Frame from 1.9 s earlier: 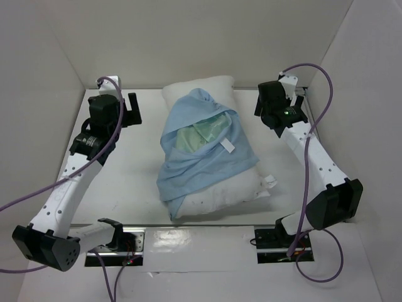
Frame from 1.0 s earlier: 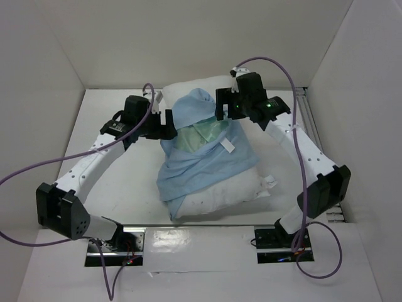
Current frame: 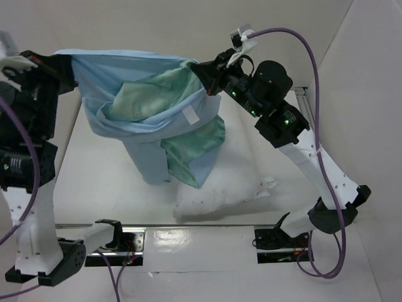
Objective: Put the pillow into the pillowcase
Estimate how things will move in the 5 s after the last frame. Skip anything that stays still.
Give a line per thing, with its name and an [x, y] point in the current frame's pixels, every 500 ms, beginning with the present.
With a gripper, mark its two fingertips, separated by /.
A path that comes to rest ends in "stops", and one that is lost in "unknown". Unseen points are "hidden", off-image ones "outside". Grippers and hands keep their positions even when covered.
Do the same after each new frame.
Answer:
white pillow: [215, 151] [215, 151] [215, 151] [230, 150] [271, 149] [279, 148] stops
blue pillowcase with green lining: [157, 108] [113, 127] [108, 135] [109, 135] [110, 135] [108, 136] [105, 139] [122, 142] [163, 145] [204, 148] [213, 149]
robot's left gripper: [68, 50]/[68, 50] [53, 38]/[53, 38] [87, 72]/[87, 72] [95, 77]/[95, 77] [97, 76]/[97, 76] [99, 78]/[99, 78] [97, 79]/[97, 79] [100, 79]/[100, 79] [134, 112]/[134, 112] [124, 145]/[140, 135] [133, 157]/[149, 147]
robot's right gripper: [192, 65]/[192, 65] [140, 72]/[140, 72] [201, 104]/[223, 102] [235, 152]/[235, 152] [277, 137]/[296, 142] [185, 127]/[205, 123] [151, 136]/[165, 133] [157, 130]/[157, 130] [225, 93]/[225, 93] [243, 104]/[264, 105] [194, 154]/[215, 146]

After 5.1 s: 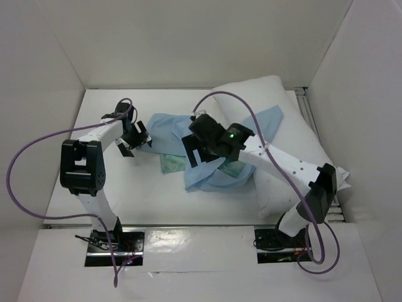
blue pillowcase with green lining: [213, 148] [213, 148] [214, 146] [197, 114] [204, 95] [195, 94] [182, 88] [161, 131] stops
robot's left gripper: [134, 156]/[150, 146] [145, 145]/[151, 142] [148, 128]/[148, 128] [100, 59]/[100, 59] [103, 48]/[103, 48] [110, 47]/[110, 47] [66, 58]/[66, 57] [99, 126]/[109, 112] [146, 153]/[160, 147] [167, 175]/[181, 174] [174, 164]/[174, 164]
robot's right gripper: [193, 161]/[214, 153] [187, 183]/[206, 175] [200, 170]/[200, 170] [254, 70]/[254, 70] [247, 74]/[247, 74] [229, 51]/[229, 51] [195, 91]/[195, 91] [172, 173]/[186, 164] [204, 157]/[224, 157] [208, 165]/[224, 167] [215, 166]/[215, 166]

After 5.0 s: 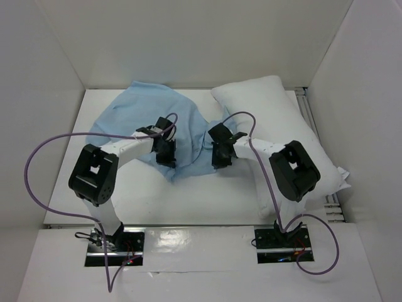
white pillow: [279, 148] [279, 148] [279, 148] [279, 148] [279, 148] [279, 148] [279, 148] [279, 148] [279, 148] [278, 147] [268, 146]
blue pillowcase with green lining: [161, 131] [157, 124] [159, 134] [163, 145] stops
robot's left gripper: [173, 166]/[173, 166] [165, 129]/[165, 129] [157, 131]/[157, 131] [153, 133]/[165, 132] [180, 158]/[195, 165] [179, 159]/[185, 161] [176, 153]/[185, 156] [181, 156]/[187, 158] [177, 154]/[177, 154] [177, 111]/[177, 111] [175, 107]/[175, 107]
robot's right gripper: [215, 167]/[215, 167] [205, 143]/[205, 143] [190, 156]/[191, 156] [217, 155]/[219, 155] [230, 131]/[251, 136] [246, 121]/[268, 127] [245, 117]/[267, 123] [244, 118]/[266, 124] [243, 109]/[266, 113] [246, 118]/[249, 118] [253, 109]/[253, 109]

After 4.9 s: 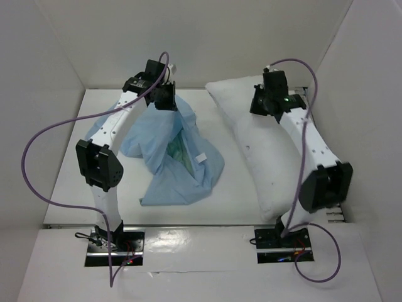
white pillow: [276, 147] [246, 146] [235, 160] [232, 161] [232, 161] [233, 157] [237, 154] [242, 157] [241, 157] [243, 157] [245, 169]
blue pillowcase with green lining: [165, 147] [161, 147] [157, 142] [154, 140] [154, 140] [154, 139] [155, 138] [156, 137] [155, 136] [153, 135] [150, 132]
robot's left gripper: [176, 109]/[176, 109] [179, 106]/[179, 106] [175, 91]/[175, 91] [174, 85]/[174, 85] [164, 86]/[164, 86] [172, 120]/[172, 120] [177, 115]/[177, 115] [142, 138]/[159, 132] [152, 140]/[152, 140] [135, 123]/[135, 123] [122, 111]/[133, 106]
robot's right gripper: [251, 109]/[251, 109] [238, 126]/[238, 126] [223, 159]/[223, 159] [216, 163]/[234, 153] [249, 154]/[272, 159] [264, 172]/[264, 172] [290, 153]/[290, 153] [261, 128]/[283, 137] [196, 140]/[208, 141] [214, 131]/[214, 131] [209, 168]/[209, 168]

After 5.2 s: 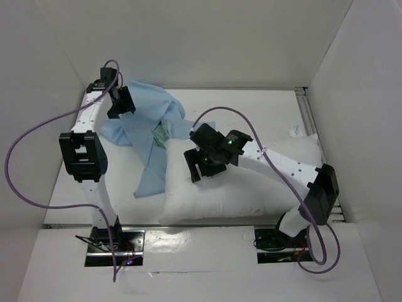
white pillow: [244, 179] [244, 179] [244, 179] [244, 179] [244, 179] [244, 179] [244, 179] [243, 175] [231, 167] [220, 158] [224, 152]
blue pillowcase with green lining: [148, 131] [143, 131] [143, 131] [143, 131] [143, 131] [142, 131] [141, 131] [141, 131] [139, 129] stops
robot's left gripper: [120, 117]/[134, 112] [149, 117]/[163, 117] [149, 128]/[161, 128] [146, 125]/[156, 125] [150, 123]/[161, 124] [149, 122]/[150, 122] [145, 112]/[145, 112] [144, 109]/[144, 109] [146, 111]/[146, 111] [146, 115]/[146, 115] [147, 122]/[147, 122]
robot's right gripper: [193, 180]/[210, 174] [194, 147]/[216, 143] [197, 142]/[219, 140] [201, 140]/[223, 139] [200, 141]/[222, 139] [200, 141]/[222, 140] [182, 161]/[204, 152] [194, 158]/[194, 158] [179, 157]/[179, 157] [182, 126]/[182, 126] [188, 117]/[188, 117]

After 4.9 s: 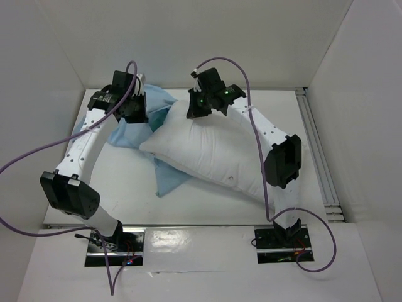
white pillow: [224, 152] [222, 156] [222, 156] [223, 155] [223, 151] [223, 148] [222, 144] [224, 144] stops
robot's left gripper: [147, 121]/[147, 121] [150, 124]/[150, 124] [144, 129]/[144, 129] [138, 128]/[138, 128] [138, 125]/[138, 125] [138, 124]/[138, 124] [140, 124]/[140, 124] [139, 122]/[149, 118] [145, 132]/[150, 130] [144, 108]/[144, 108] [148, 109]/[148, 109]
robot's right gripper: [189, 116]/[189, 116] [175, 126]/[195, 121] [156, 169]/[173, 151] [155, 157]/[155, 157] [163, 132]/[163, 132] [161, 117]/[161, 117] [161, 143]/[161, 143] [161, 146]/[161, 146] [161, 146]/[161, 146] [168, 155]/[168, 155] [162, 152]/[180, 143]

